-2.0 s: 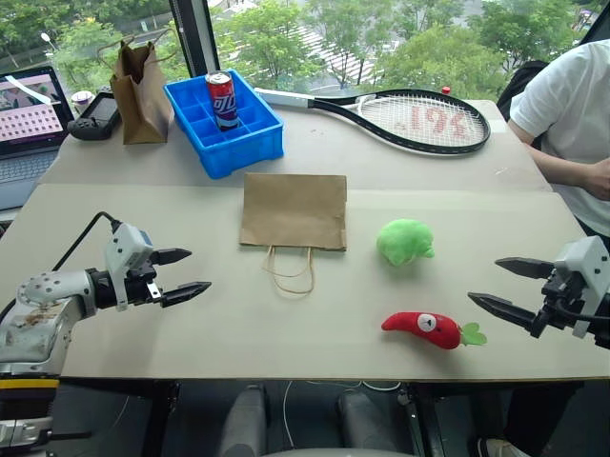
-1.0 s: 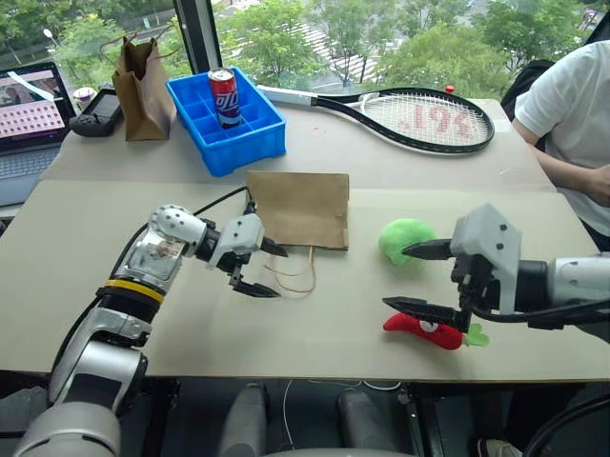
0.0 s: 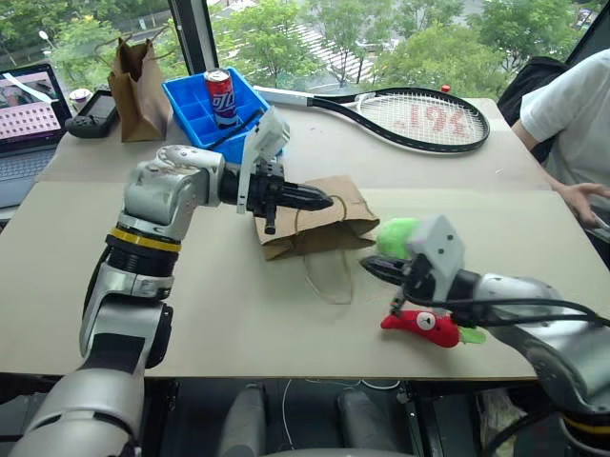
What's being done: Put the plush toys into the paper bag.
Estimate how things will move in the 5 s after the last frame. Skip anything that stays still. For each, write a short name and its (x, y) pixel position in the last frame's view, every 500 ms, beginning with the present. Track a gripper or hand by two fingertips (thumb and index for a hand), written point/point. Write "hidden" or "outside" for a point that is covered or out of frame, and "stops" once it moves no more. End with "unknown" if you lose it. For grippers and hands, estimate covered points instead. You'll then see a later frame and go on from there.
brown paper bag: (315, 218) (315, 223) (303, 228) (295, 211) (298, 213) (303, 205) (308, 205) (314, 205) (324, 209) (336, 225) (334, 217)
green plush toy: (405, 241) (405, 241) (405, 241) (405, 241) (405, 241) (421, 234) (441, 226) (461, 218) (343, 230) (323, 232) (325, 219)
left gripper: (332, 199)/(333, 204) (336, 197)/(337, 202) (338, 171)/(338, 176) (341, 108)/(340, 113) (331, 129)/(331, 133) (342, 135)/(342, 140) (348, 139)/(348, 144) (355, 143)/(355, 148) (372, 135)/(371, 139) (393, 130)/(392, 134) (387, 138)/(386, 143)
right gripper: (361, 260)/(359, 263) (335, 244)/(333, 248) (316, 244)/(315, 248) (315, 244)/(313, 248) (322, 245)/(320, 248) (362, 226)/(360, 232) (412, 221)/(409, 229) (461, 216)/(458, 226) (347, 227)/(344, 238) (323, 228)/(320, 236) (324, 214)/(318, 225)
human hand: (608, 193)/(598, 225) (606, 199)/(589, 225) (596, 196)/(576, 221) (598, 195)/(579, 223) (600, 195)/(580, 223) (603, 196)/(585, 225) (605, 195)/(586, 223) (606, 194)/(588, 222) (608, 197)/(593, 228) stops

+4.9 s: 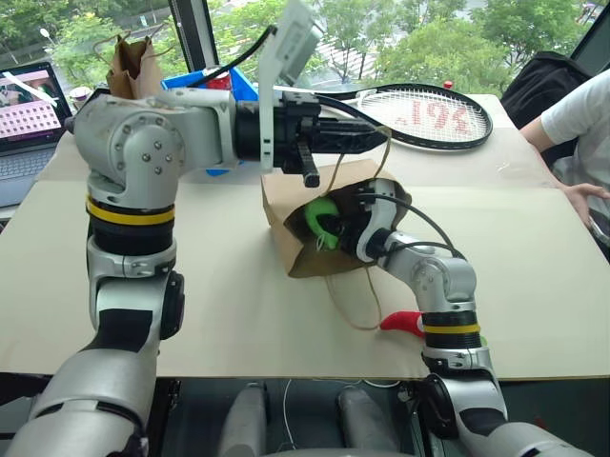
brown paper bag: (334, 217) (335, 218) (335, 220) (335, 221) (329, 217) (320, 212) (331, 211) (338, 216) (339, 220) (338, 219) (341, 209)
green plush toy: (325, 219) (326, 218) (326, 219) (325, 220) (320, 216) (313, 212) (316, 215) (323, 221) (326, 225) (325, 225) (330, 217)
red chili plush toy: (434, 328) (434, 328) (434, 328) (460, 312) (426, 262) (343, 229) (328, 228) (337, 239) (340, 245) (339, 243) (343, 210)
left gripper: (389, 134)/(388, 139) (378, 153)/(378, 158) (385, 157)/(385, 162) (383, 160)/(383, 165) (387, 157)/(386, 162) (392, 151)/(392, 156) (394, 147)/(393, 152) (397, 148)/(396, 153) (399, 150)/(398, 155) (398, 151)/(397, 155) (385, 121)/(384, 125)
right gripper: (320, 214)/(317, 222) (338, 211)/(318, 239) (440, 280)/(422, 323) (458, 300)/(451, 316) (426, 256)/(421, 268) (347, 222)/(342, 234) (351, 205)/(327, 236) (370, 220)/(349, 261) (369, 269)/(355, 311) (363, 305)/(359, 318) (380, 220)/(378, 225)
human hand: (608, 196)/(590, 227) (608, 198)/(595, 229) (608, 199)/(596, 230) (608, 197)/(594, 228) (608, 196)/(595, 228) (608, 196)/(598, 230) (608, 197)/(599, 231) (608, 198)/(602, 233) (608, 196)/(599, 232) (608, 196)/(596, 231) outside

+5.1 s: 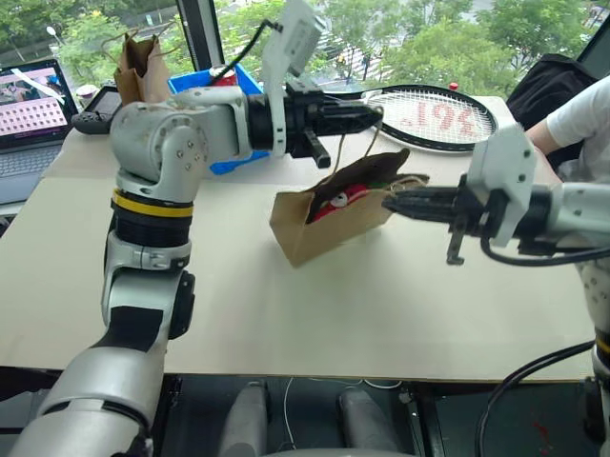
brown paper bag: (341, 207) (341, 220) (347, 228) (349, 235) (351, 242) (347, 240) (347, 238) (351, 241) (355, 249) (348, 270) (339, 292)
green plush toy: (331, 215) (332, 229) (337, 239) (337, 246) (337, 252) (335, 250) (335, 250) hidden hidden hidden hidden
red chili plush toy: (344, 202) (346, 208) (354, 219) (356, 233) (358, 248) (354, 245) (354, 244) hidden hidden hidden hidden
left gripper: (382, 113)/(381, 118) (364, 104)/(363, 109) (322, 117)/(326, 132) (283, 139)/(292, 166) (244, 160)/(258, 200) (276, 227)/(291, 266) (309, 243)/(328, 281) (319, 243)/(331, 266) (305, 248)/(308, 252) (284, 249)/(287, 263) (278, 255)/(281, 284)
right gripper: (384, 198)/(382, 204) (386, 167)/(384, 171) (431, 145)/(424, 160) (471, 135)/(458, 161) (512, 125)/(492, 163) (415, 242)/(408, 251) (355, 251)/(353, 255) (354, 258)/(352, 261) (403, 274)/(401, 278) (453, 284)/(451, 287) (456, 278)/(454, 282)
human hand: outside outside outside outside (608, 198)/(601, 232) (608, 194)/(597, 231) (608, 194)/(599, 232) (608, 192)/(600, 231) (608, 194)/(600, 231) (608, 197)/(590, 223) (605, 199)/(582, 216)

